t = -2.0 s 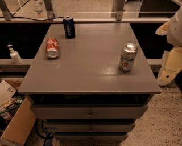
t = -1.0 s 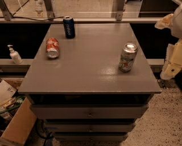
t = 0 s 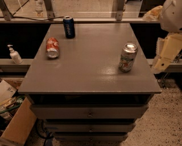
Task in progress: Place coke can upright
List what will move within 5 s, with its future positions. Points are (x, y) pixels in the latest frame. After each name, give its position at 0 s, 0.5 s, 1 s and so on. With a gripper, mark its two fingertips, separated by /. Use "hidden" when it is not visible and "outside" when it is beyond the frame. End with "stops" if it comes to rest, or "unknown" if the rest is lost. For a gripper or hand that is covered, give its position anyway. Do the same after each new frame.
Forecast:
robot gripper: (143, 19)/(153, 71) (120, 9)/(135, 66) (105, 9)/(125, 66) (94, 14)/(120, 67) (77, 22)/(110, 64) (64, 29)/(101, 61) (54, 36)/(93, 60) (53, 34)/(91, 59) (50, 31)/(88, 54) (46, 29)/(84, 48) (41, 31)/(79, 45)

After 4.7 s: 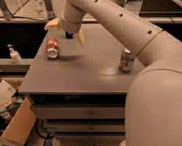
red coke can: (53, 48) (53, 48) (53, 48) (53, 48) (53, 48) (53, 48) (52, 48) (53, 47) (54, 45) (55, 44) (55, 42)
robot gripper: (45, 29)/(82, 46) (40, 32)/(77, 45) (34, 36)/(73, 43) (32, 39)/(69, 43) (37, 43)/(66, 46) (41, 47)/(62, 48) (43, 49)/(60, 48) (45, 48)/(60, 47) (46, 45)/(62, 45) (47, 44)/(63, 44) (47, 41)/(64, 41)

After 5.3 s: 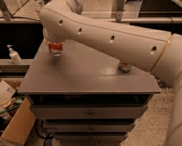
red coke can: (55, 44) (52, 43) (50, 43) (49, 43) (48, 43) (48, 44) (50, 45) (53, 46) (54, 48) (52, 49) (51, 50)
robot gripper: (46, 43)/(64, 43) (43, 44)/(60, 41) (41, 44)/(56, 40) (40, 44)/(55, 40) (40, 44)/(54, 39) (40, 46)/(54, 40) (42, 48)/(54, 42) (46, 49)/(55, 43) (48, 50)/(55, 44) (46, 51)/(53, 45) (45, 53)/(51, 46)

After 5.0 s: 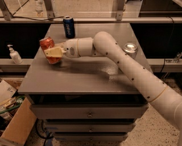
red coke can: (51, 50) (49, 50) (46, 51) (46, 52) (44, 53) (43, 55) (41, 58) (40, 59) (40, 61) (43, 64) (47, 67)
robot gripper: (45, 53)/(51, 46) (43, 54)/(50, 46) (41, 56)/(47, 46) (41, 57)/(47, 46) (40, 59)/(46, 47) (38, 61)/(45, 49) (37, 64)/(44, 52) (35, 66)/(43, 52) (35, 68)/(43, 53) (38, 71)/(46, 57) (41, 73)/(50, 59)

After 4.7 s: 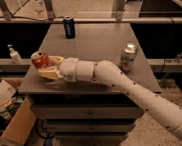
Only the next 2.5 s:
red coke can: (44, 65) (48, 67) (50, 69) (51, 70) stops
robot gripper: (38, 72)/(47, 58) (42, 74)/(51, 60) (44, 76)/(54, 61) (45, 78)/(55, 62) (42, 86)/(62, 59) (46, 88)/(71, 55)

